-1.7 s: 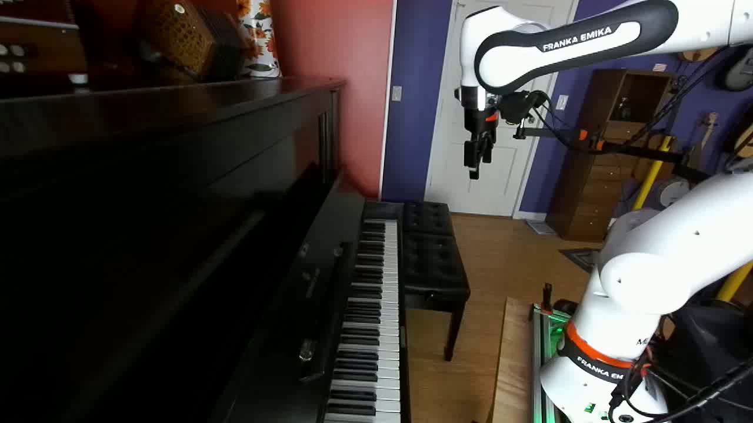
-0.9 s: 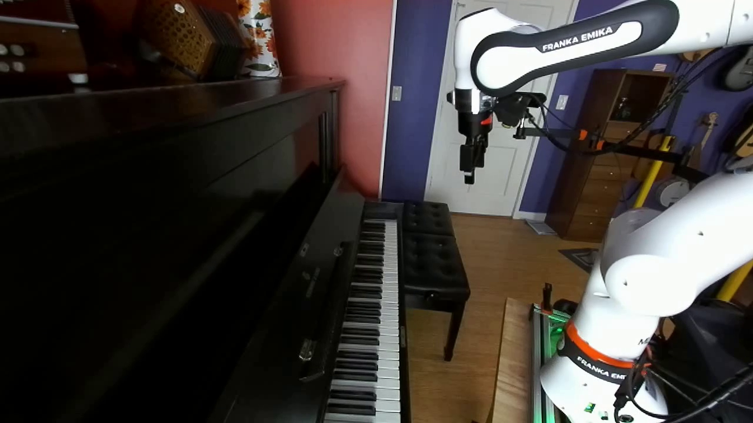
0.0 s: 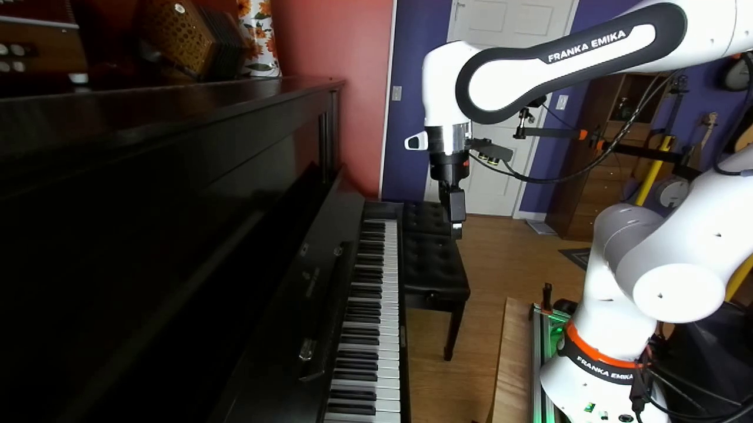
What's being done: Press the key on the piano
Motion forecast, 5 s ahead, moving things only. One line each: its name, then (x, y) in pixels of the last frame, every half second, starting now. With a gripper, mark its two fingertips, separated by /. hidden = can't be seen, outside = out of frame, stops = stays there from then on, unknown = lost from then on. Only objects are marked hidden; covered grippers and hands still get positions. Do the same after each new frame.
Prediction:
gripper: (448, 223)/(456, 239) (433, 224)/(441, 241) (393, 257)/(399, 279) (390, 263)/(397, 286) (394, 272)/(401, 295) (387, 297)/(391, 318) (392, 334)/(394, 339) (397, 349)/(397, 349) stops

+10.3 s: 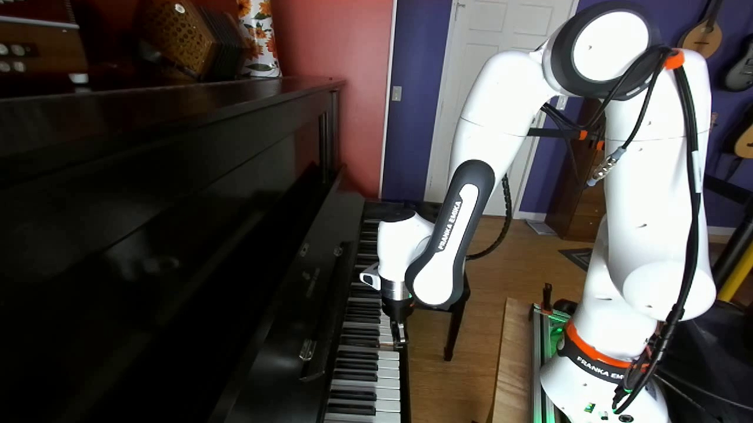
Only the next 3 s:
gripper: (397, 353)/(397, 353) (395, 350)/(395, 350) (389, 340)/(389, 340) (386, 323)/(388, 333) (387, 305)/(391, 330) (385, 295)/(390, 323) (383, 287)/(387, 316)

